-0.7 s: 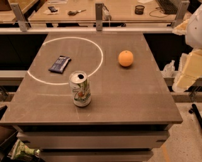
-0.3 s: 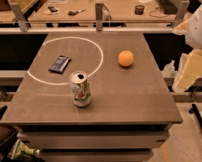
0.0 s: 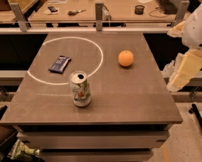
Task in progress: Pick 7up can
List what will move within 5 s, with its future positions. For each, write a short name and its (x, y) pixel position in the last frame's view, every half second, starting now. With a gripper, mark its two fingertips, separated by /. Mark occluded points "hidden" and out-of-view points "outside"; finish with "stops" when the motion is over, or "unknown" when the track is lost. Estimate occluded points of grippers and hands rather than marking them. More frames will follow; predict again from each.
robot gripper: (169, 89)/(168, 33) (157, 91)/(157, 42) (142, 93)/(144, 47) (120, 91)/(128, 46) (89, 81)/(106, 41) (79, 76)/(101, 39) (70, 71)/(95, 36) (76, 79)/(101, 44) (83, 86)/(107, 51) (88, 90)/(111, 54) (85, 92)/(109, 53)

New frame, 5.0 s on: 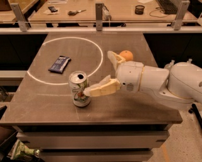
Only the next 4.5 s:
green and white 7up can: (80, 89) (80, 89) (80, 89) (80, 89) (80, 89) (79, 89) (78, 90) (84, 75) (90, 63) (97, 51)
robot gripper: (85, 92)/(109, 53) (77, 95)/(100, 57) (69, 99)/(92, 62) (64, 99)/(85, 66) (65, 92)/(80, 69) (66, 88)/(76, 71) (65, 89)/(75, 72) (71, 74)/(82, 58) (77, 62)/(88, 46) (84, 50)/(96, 32)

